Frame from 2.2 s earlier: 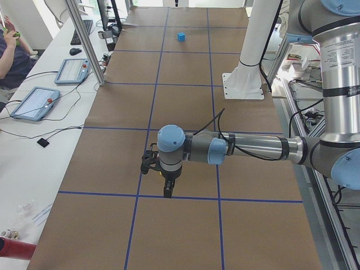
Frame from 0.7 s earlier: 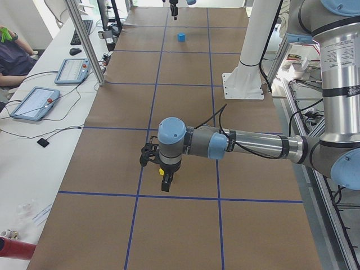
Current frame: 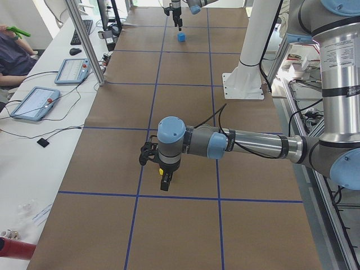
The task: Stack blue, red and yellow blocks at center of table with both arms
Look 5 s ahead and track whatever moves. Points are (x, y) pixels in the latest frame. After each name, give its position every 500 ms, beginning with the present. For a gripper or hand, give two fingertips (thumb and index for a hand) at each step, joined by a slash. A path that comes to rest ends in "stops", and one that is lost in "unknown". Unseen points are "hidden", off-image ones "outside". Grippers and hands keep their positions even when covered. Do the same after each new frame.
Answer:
blue block: (181, 37) (181, 37) (179, 36) (174, 33) (169, 33) (165, 53) (167, 69) (169, 76) (170, 79) (170, 81) (170, 83)
green-handled reacher tool: (16, 31) (9, 31) (5, 32) (7, 33) (9, 33) (9, 23) (6, 32) (16, 32) stops
robot's left gripper: (166, 188)/(171, 169) (165, 188)/(171, 169) (166, 188)/(171, 169) (166, 187)/(171, 168) (165, 184)/(171, 165) (164, 183)/(171, 165) (165, 184)/(171, 165) (165, 185)/(171, 166) (165, 185)/(171, 166) (165, 185)/(171, 166) (162, 177)/(166, 158)
robot's right gripper: (180, 32)/(176, 28) (182, 36)/(178, 32) (182, 39)/(178, 35) (177, 37)/(175, 35) (168, 35)/(166, 32) (162, 54)/(162, 50) (164, 73)/(165, 69) (166, 79)/(167, 75) (168, 82)/(169, 78) (168, 84)/(169, 79) (163, 77)/(164, 70)

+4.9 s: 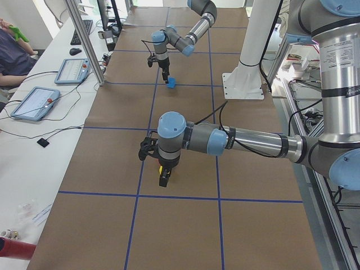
red block: hidden hidden (162, 158) (162, 158) (162, 158) (162, 158) (162, 158) (162, 158) (162, 158) (161, 158) (163, 135)
green-handled reacher tool: (17, 33) (12, 29) (8, 26) (8, 28) (11, 31) (15, 29) (20, 25) (19, 24) (17, 22) stops
robot's left gripper: (163, 182)/(169, 163) (163, 156)/(164, 139) (162, 148)/(159, 133) (164, 153)/(160, 140) (169, 159)/(165, 145) (168, 160)/(165, 146) (167, 160)/(163, 147) (166, 162)/(162, 150) (164, 163)/(162, 152) (163, 162)/(161, 155) (158, 156)/(157, 148)
robot's right gripper: (165, 81)/(166, 73) (159, 62)/(160, 56) (157, 52)/(157, 45) stops

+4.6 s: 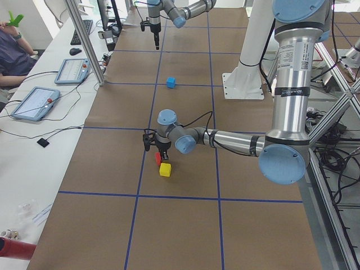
red block: (161, 158) (163, 129) (165, 99) (166, 80) (166, 71) (167, 72) (168, 74) (168, 75) stops
green-handled reacher tool: (14, 21) (16, 22) (19, 23) (17, 23) (10, 22) (11, 21) (14, 22) (17, 29) (14, 28) (9, 24) (7, 20)
robot's left gripper: (162, 162)/(160, 155) (158, 151)/(157, 143) (160, 102)/(160, 96) (169, 79)/(171, 75) (165, 73)/(168, 69) (166, 74)/(169, 69) (167, 77)/(169, 73) (167, 78)/(169, 73) stops
robot's right gripper: (158, 50)/(157, 44) (158, 50)/(157, 44) (155, 40)/(155, 34) (156, 22)/(156, 17) (162, 14)/(163, 10) (166, 14)/(167, 9) stops

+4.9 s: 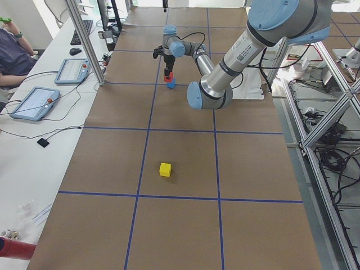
green-handled reacher tool: (4, 20) (14, 19) (18, 17) (14, 15) (19, 17) (19, 19) (14, 21) (17, 27) (16, 21) (14, 19) (12, 23)
robot's left gripper: (168, 80)/(170, 74) (169, 77)/(172, 69) (160, 80)/(164, 72) (146, 120)/(153, 109) (144, 157)/(152, 144) (147, 171)/(153, 157) (150, 174)/(155, 160) (155, 171)/(159, 157) (156, 177)/(160, 162) (158, 179)/(162, 164) (161, 178)/(165, 163)

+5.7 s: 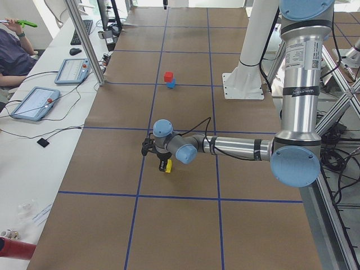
yellow block: (166, 165) (162, 131) (162, 106) (164, 83) (165, 68) (167, 69) stops
green-handled reacher tool: (21, 23) (14, 26) (17, 26) (21, 26) (22, 23) (17, 18) (18, 20) (21, 25) (19, 24) (17, 24) (14, 20)
hand on the right: (4, 23)/(8, 19) (5, 26)/(9, 22) (7, 25)/(10, 22) (8, 25)/(12, 21) (9, 24)/(14, 20) (11, 22)/(16, 18) (10, 22)/(13, 18) (7, 23)/(10, 19) (7, 24)/(11, 19) stops
robot's left gripper: (164, 169)/(166, 161) (160, 134)/(162, 126) (157, 95)/(159, 89) (162, 74)/(164, 69) (164, 71)/(166, 66) (166, 73)/(168, 68) (167, 72)/(169, 67) (168, 73)/(170, 68) (168, 74)/(169, 69) (167, 75)/(170, 68) (165, 70)/(168, 62)
robot's right gripper: (166, 10)/(167, 6) (168, 9)/(168, 4) (175, 5)/(175, 1) (178, 5)/(178, 1) stops

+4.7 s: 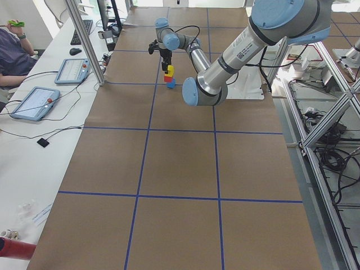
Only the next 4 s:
green-handled reacher tool: (16, 24) (12, 17) (10, 13) (13, 18) (16, 21) (20, 21) (20, 21) (15, 19) (12, 18)
robot's left gripper: (167, 74)/(170, 66) (164, 68)/(168, 60) (162, 98)/(166, 88) (151, 152)/(159, 138) (160, 193)/(166, 175) (161, 205)/(166, 185) stops

